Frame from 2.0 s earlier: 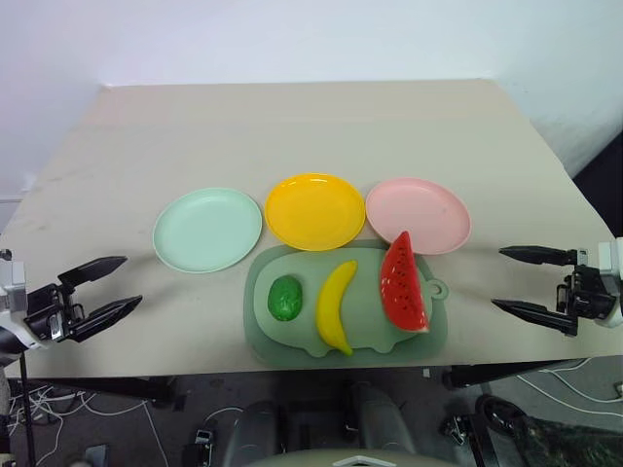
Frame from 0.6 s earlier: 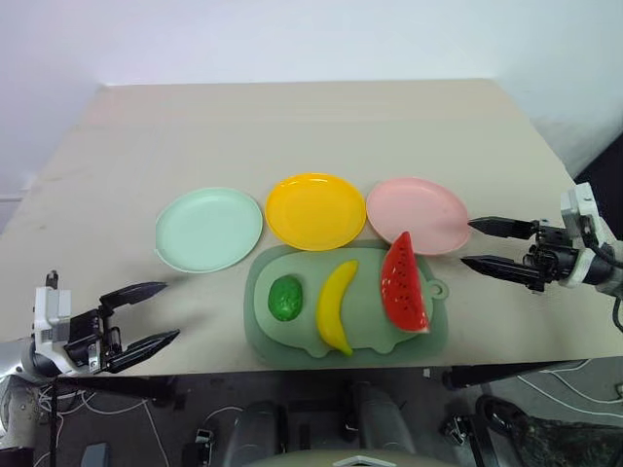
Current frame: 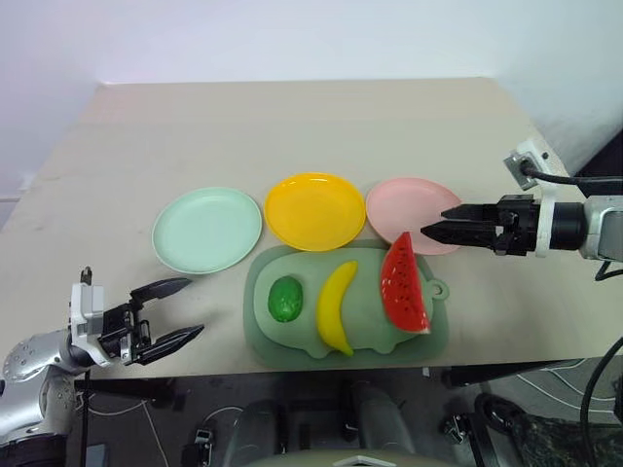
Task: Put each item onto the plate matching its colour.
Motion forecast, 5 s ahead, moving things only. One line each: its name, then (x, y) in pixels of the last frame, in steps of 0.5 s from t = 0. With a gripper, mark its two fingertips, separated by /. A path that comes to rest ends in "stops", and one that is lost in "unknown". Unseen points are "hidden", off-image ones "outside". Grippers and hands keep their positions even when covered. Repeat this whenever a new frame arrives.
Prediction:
red watermelon slice: (403, 286) (403, 286) (405, 290) (401, 292) (396, 288) (401, 220) (420, 198) (419, 192) stops
left gripper: (192, 280)/(204, 326) (203, 271)/(215, 318) (201, 272)/(213, 319) (187, 280)/(200, 328) (177, 280)/(193, 327) (171, 273)/(187, 320) (169, 270)/(186, 316) (167, 271)/(185, 316) (165, 272)/(183, 316) (164, 272)/(182, 317) (164, 276)/(182, 321)
right gripper: (440, 214)/(421, 231) (411, 243)/(385, 260) (401, 260)/(377, 281) (398, 271)/(379, 309) (394, 270)/(377, 305) (403, 213)/(378, 239) (423, 186)/(405, 218) (421, 165)/(403, 204) (404, 123)/(387, 165) (336, 186)/(341, 233) (323, 259)/(347, 301)

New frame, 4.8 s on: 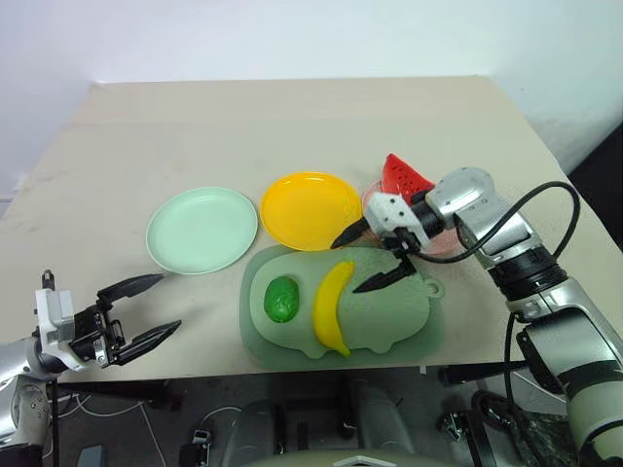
yellow banana: (331, 306) (331, 306) (327, 317) (313, 303) (300, 236) (303, 198) (307, 203) stops
left gripper: (164, 275)/(181, 321) (165, 277)/(183, 322) (165, 273)/(184, 318) (166, 271)/(186, 316) (159, 272)/(179, 318) (151, 278)/(170, 326) (153, 283)/(173, 333) (175, 286)/(197, 335) (216, 262)/(245, 296) (246, 264)/(281, 290) (262, 271)/(298, 298)
right gripper: (330, 247)/(352, 291) (313, 276)/(340, 315) (320, 294)/(336, 320) (312, 279)/(324, 306) (309, 220)/(306, 244) (320, 179)/(307, 201) (327, 162)/(315, 191) (361, 168)/(352, 203) (426, 210)/(421, 251) (457, 237)/(453, 282) (463, 244)/(458, 292)

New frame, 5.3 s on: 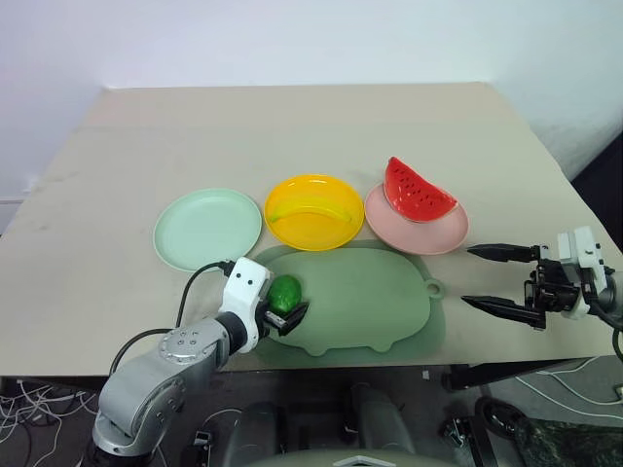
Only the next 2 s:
green lime: (284, 296) (281, 278) (252, 242) (221, 222) (222, 224)
left gripper: (272, 275)/(309, 303) (269, 263)/(306, 283) (238, 230)/(276, 246) (205, 210)/(245, 224) (201, 210)/(246, 228)
right gripper: (466, 249)/(460, 298) (461, 248)/(454, 294) (456, 241)/(448, 286) (449, 235)/(441, 280) (448, 235)/(439, 280)

